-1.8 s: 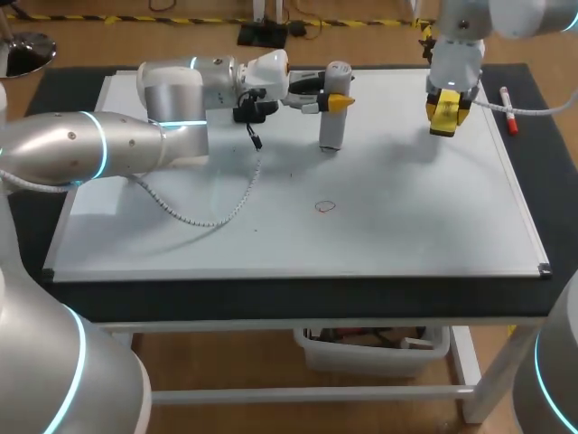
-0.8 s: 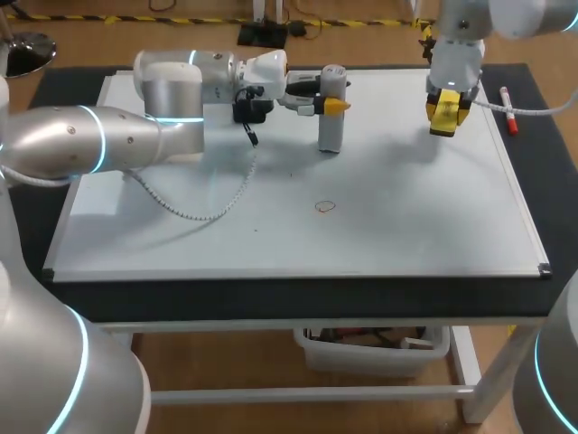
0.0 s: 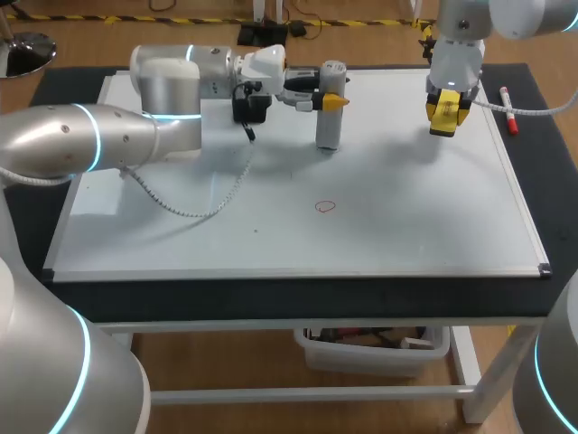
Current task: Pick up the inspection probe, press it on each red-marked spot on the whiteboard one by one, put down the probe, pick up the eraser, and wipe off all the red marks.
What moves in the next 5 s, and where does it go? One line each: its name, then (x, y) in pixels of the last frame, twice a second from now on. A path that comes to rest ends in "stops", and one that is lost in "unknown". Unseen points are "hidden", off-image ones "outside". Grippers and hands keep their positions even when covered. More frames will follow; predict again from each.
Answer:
gray inspection probe: (331, 106) (307, 86) (255, 90) (208, 102) (186, 109) stops
yellow whiteboard eraser: (446, 112) (446, 112) (446, 112) (446, 112) (438, 113) (394, 119) (350, 131) (329, 144) (329, 148) (339, 146) (349, 144)
robot's left gripper: (342, 89) (318, 68) (264, 71) (215, 84) (193, 88) stops
robot's right gripper: (447, 118) (447, 118) (447, 118) (447, 118) (446, 118) (394, 122) (345, 135) (327, 150) (325, 154) (331, 154) (349, 149)

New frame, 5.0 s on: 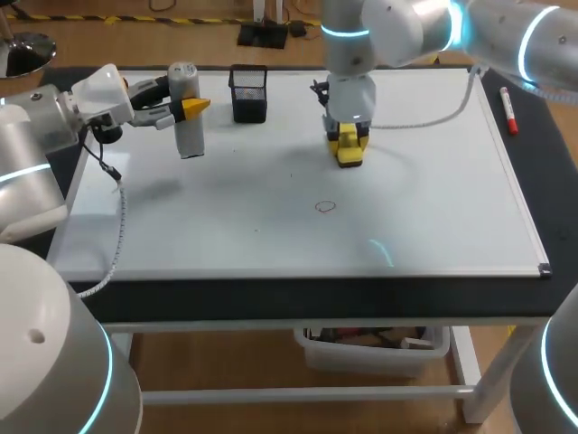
gray inspection probe: (187, 110) (187, 110) (187, 110) (187, 110) (187, 110) (205, 112) (246, 129) (294, 156) (317, 158) (326, 164) (327, 167)
yellow whiteboard eraser: (349, 144) (369, 130) (396, 113) (425, 108) (434, 106) stops
robot's left gripper: (194, 88) (194, 88) (194, 88) (194, 88) (194, 88) (208, 91) (261, 107) (308, 136) (330, 140) (340, 147) (339, 150)
robot's right gripper: (349, 149) (369, 142) (396, 117) (427, 113) (435, 109) stops

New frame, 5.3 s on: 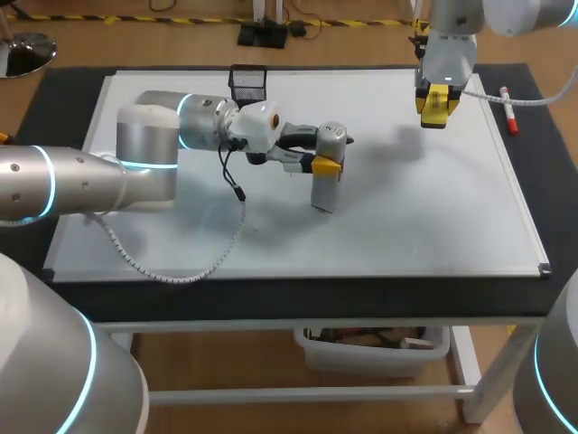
gray inspection probe: (329, 167) (327, 169) (326, 170) (326, 169) (326, 168) (285, 146) (219, 125) (192, 120) (188, 121) stops
yellow whiteboard eraser: (436, 105) (436, 105) (436, 105) (436, 105) (436, 105) (436, 105) (436, 105) (436, 105) (419, 112) (376, 141) (347, 168)
robot's left gripper: (341, 150) (341, 153) (339, 153) (339, 154) (338, 153) (295, 128) (227, 106) (200, 98) (193, 100) stops
robot's right gripper: (436, 109) (436, 109) (436, 109) (436, 109) (436, 109) (436, 109) (436, 109) (436, 109) (422, 114) (374, 146) (336, 176)

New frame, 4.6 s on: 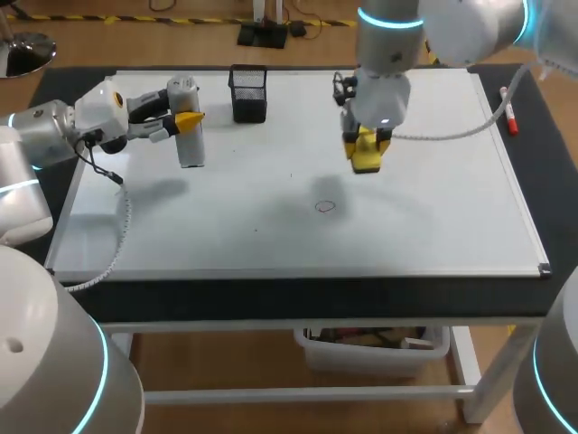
yellow whiteboard eraser: (366, 147) (343, 173) (324, 195) (326, 200) (340, 197) (355, 181) (369, 161) (377, 146) (368, 135) (354, 119) (347, 110)
robot's right gripper: (365, 154) (332, 180) (323, 199) (324, 205) (339, 203) (359, 192) (372, 154) (376, 155) (369, 138) (353, 123) (346, 110)

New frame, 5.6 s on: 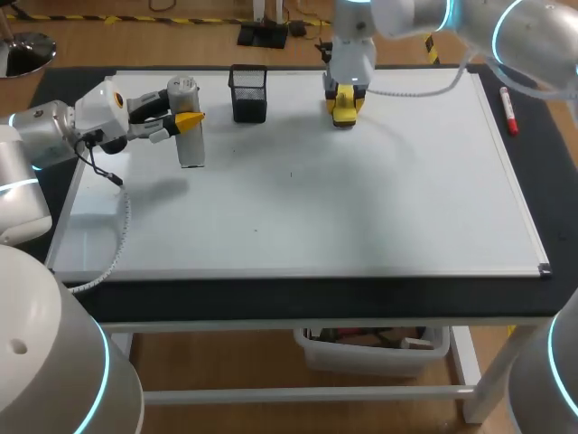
gray inspection probe: (187, 121) (187, 121) (187, 121) (187, 121) (187, 121) (186, 116) (188, 91) (209, 55) (227, 34) (241, 32) (244, 41)
robot's left gripper: (193, 101) (193, 101) (193, 101) (193, 101) (193, 101) (193, 101) (194, 65) (215, 23) (237, 4) (248, 5) (252, 16)
robot's right gripper: (345, 108) (345, 109) (353, 89) (363, 48) (384, 22) (393, 16) stops

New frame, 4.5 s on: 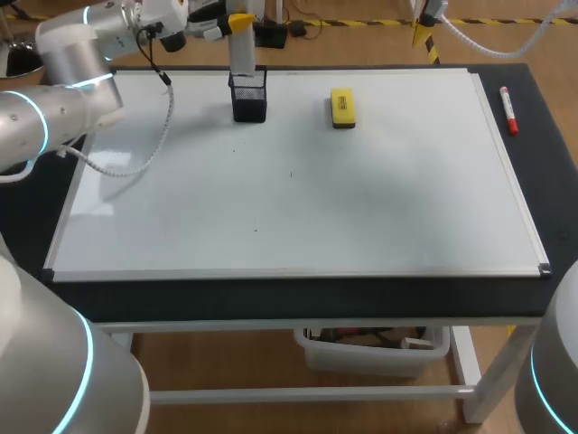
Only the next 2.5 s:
gray inspection probe: (241, 32) (244, 41) (248, 51) (249, 57) (251, 62) (252, 68)
robot's left gripper: (248, 5) (252, 16) (255, 28) (257, 37) (259, 43) (260, 49)

